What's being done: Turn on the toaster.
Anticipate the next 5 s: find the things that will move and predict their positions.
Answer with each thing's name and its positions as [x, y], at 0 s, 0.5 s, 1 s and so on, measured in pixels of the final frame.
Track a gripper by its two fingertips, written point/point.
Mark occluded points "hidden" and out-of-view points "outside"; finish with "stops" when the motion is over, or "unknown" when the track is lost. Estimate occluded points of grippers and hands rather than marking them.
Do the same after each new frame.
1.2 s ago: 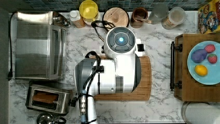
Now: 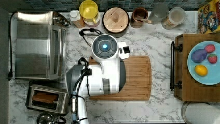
brown bread slice: [45, 98] [45, 98] [45, 98] [45, 98] [45, 98] [45, 98] [45, 97] [46, 97] [47, 96] [48, 96] [49, 95]
gripper: [108, 62]/[105, 60] [98, 80]/[95, 78] [90, 94]/[87, 93] [84, 99]/[81, 98] [76, 107]/[73, 107] [72, 105]/[69, 105] [76, 105]/[73, 105] [77, 105]/[74, 105] [77, 104]/[74, 104] [78, 102]/[75, 102] [78, 102]/[75, 101]

